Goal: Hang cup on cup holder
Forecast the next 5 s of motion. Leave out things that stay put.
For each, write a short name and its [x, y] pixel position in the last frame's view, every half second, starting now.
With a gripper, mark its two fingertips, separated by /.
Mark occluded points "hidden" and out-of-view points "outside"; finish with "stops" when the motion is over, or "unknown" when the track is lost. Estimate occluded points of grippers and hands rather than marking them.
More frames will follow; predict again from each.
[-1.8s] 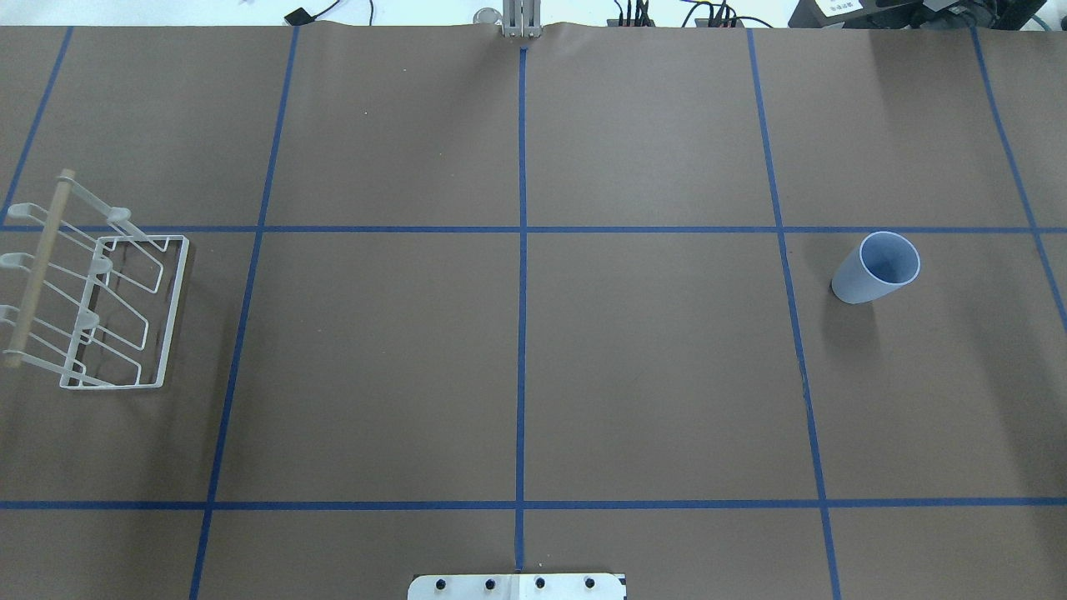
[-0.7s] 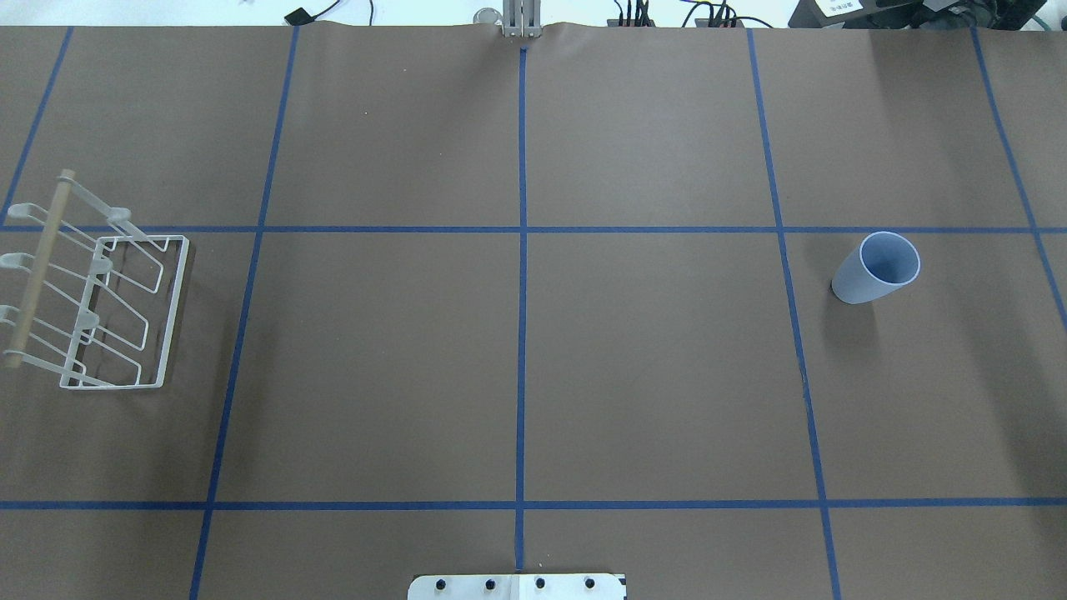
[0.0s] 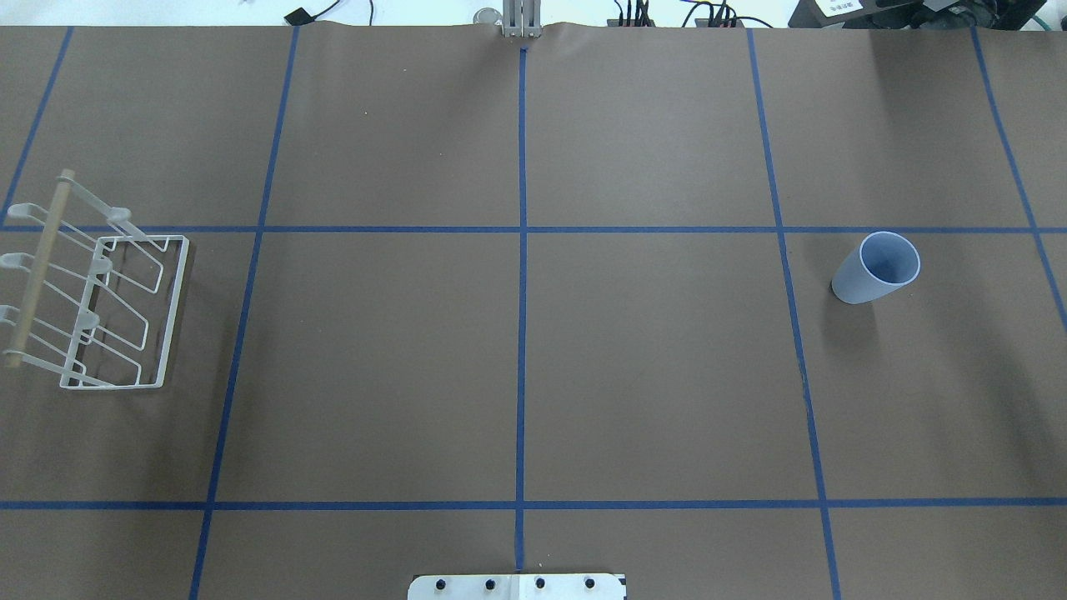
light blue cup: [875, 268] [875, 268] [875, 268] [874, 268] [872, 261] [843, 220] [777, 179] [730, 158] [654, 178] [574, 213] [511, 252]
robot's left gripper: outside outside outside outside outside outside outside outside outside/[20, 52] [169, 114]/[188, 62] [294, 182]/[304, 116]
robot's right gripper: outside [934, 208]/[995, 196] [891, 243]/[950, 228] [883, 258]/[921, 247] [902, 252]/[904, 251] [876, 204]/[879, 204] [813, 159]/[816, 159] [750, 158]/[752, 158] [676, 184]/[677, 185] [588, 235]/[589, 235] [528, 289]/[529, 290]

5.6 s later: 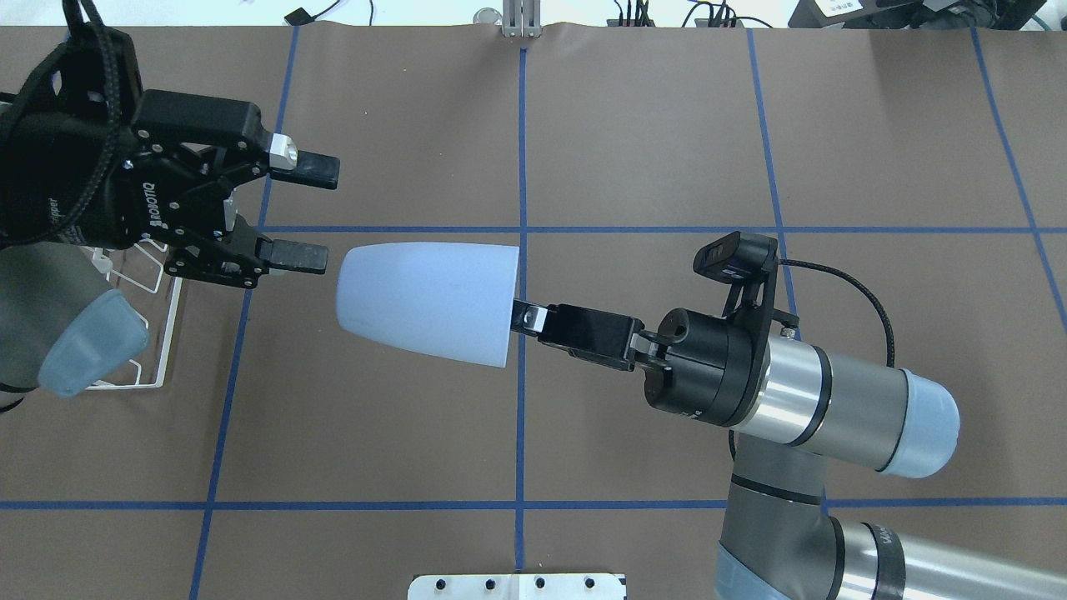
light blue cup: [430, 302] [421, 294] [414, 288] [412, 287] [410, 288] [383, 263] [327, 228] [257, 173] [204, 144] [159, 130] [112, 144]
robot's left gripper: [327, 253]/[336, 176] [343, 290]/[350, 212] [353, 307]/[361, 230] [366, 302]/[372, 241] [367, 304]/[371, 249] [353, 293]/[357, 238] [290, 246]/[293, 200] [206, 183]/[218, 145] [165, 141]/[187, 111] [113, 128]/[145, 111] [63, 135]/[105, 131]
robot's right gripper: [492, 305]/[492, 306] [483, 301]/[483, 302] [474, 294]/[474, 295] [473, 292]/[473, 293] [483, 282]/[484, 288] [545, 267]/[549, 281] [626, 209]/[654, 228] [728, 163]/[773, 178] [838, 163]/[897, 158] [959, 174]/[1023, 151] [1025, 194]/outside

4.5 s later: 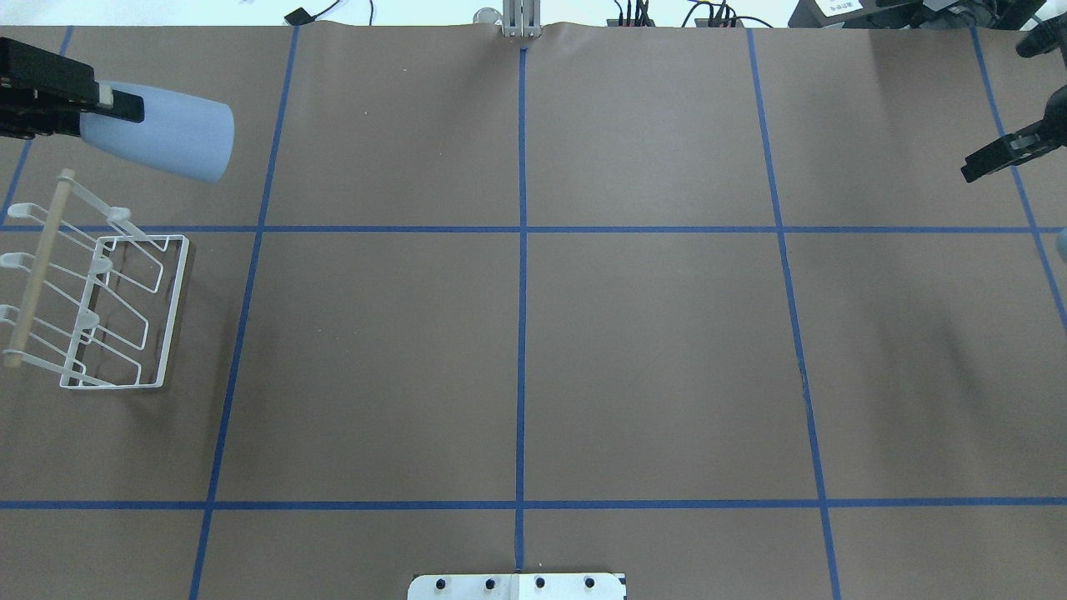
light blue cup: [158, 130] [111, 145] [78, 162] [80, 183] [97, 202] [114, 220] [129, 230] [135, 230] [145, 234] stops
robot's left gripper: [111, 128]/[143, 112] [62, 135]/[104, 131] [11, 145]/[68, 152] [21, 165]/[80, 174] [40, 179]/[98, 190] [63, 198]/[118, 209] [87, 208]/[140, 219] [94, 207]/[146, 218] [97, 202]/[155, 215] [71, 178]/[142, 196] outside
robot's right gripper: [962, 175]/[1026, 151] [1026, 194]/outside [1040, 207]/outside [1044, 212]/outside [1045, 215]/outside [1045, 215]/outside [1045, 215]/outside [1045, 215]/outside [1045, 216]/outside [1049, 225]/outside outside

